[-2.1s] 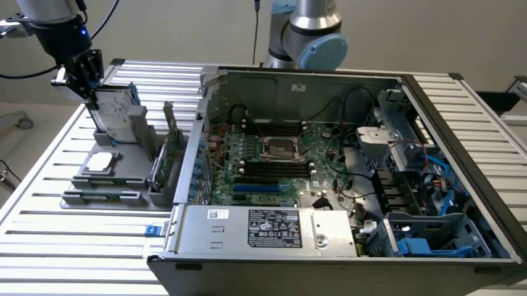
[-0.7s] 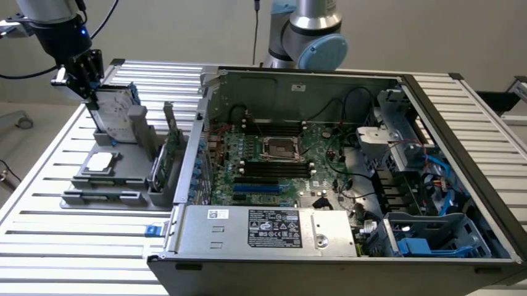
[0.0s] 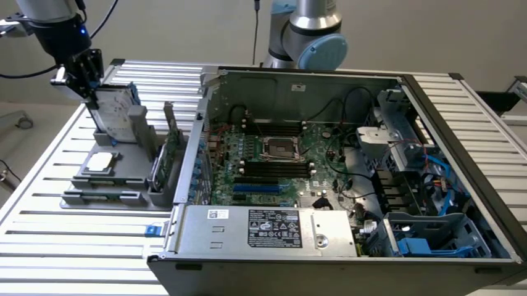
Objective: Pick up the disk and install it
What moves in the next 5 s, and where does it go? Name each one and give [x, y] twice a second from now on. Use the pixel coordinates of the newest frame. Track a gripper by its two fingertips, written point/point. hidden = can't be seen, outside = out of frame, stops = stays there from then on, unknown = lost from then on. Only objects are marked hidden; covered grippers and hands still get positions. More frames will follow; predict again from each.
hard disk in blue caddy: [116, 114] [115, 112] [113, 108] [111, 103] [108, 97] [105, 90] [102, 82] [100, 72] [99, 63] [103, 56] [106, 49]
gripper: [100, 102]/[95, 109] [99, 100]/[94, 107] [97, 96]/[92, 103] [95, 91]/[89, 98] [92, 85]/[86, 92] [88, 78]/[83, 85] [85, 70]/[79, 76] [81, 60]/[75, 66] [79, 50]/[72, 56] [78, 41]/[71, 47] [84, 34]/[78, 40]

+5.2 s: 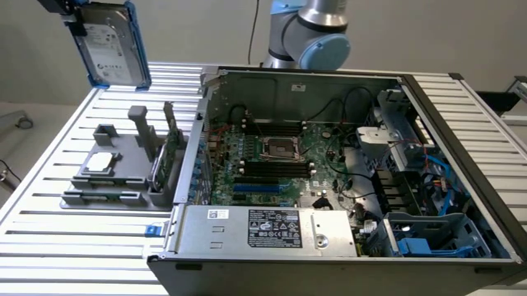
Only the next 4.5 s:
hard disk in blue caddy: [107, 46] [118, 40] [128, 35] [137, 30] [146, 26] [154, 22] [159, 23] [164, 23] [169, 23] [175, 24]
gripper: [88, 31]/[81, 37] [97, 24]/[91, 29] [106, 18]/[100, 24] [114, 13]/[108, 18] [121, 8]/[116, 13] [129, 4]/[124, 9] [136, 1]/[131, 6] outside/[134, 5] outside/[139, 5] [149, 1]/[145, 6]

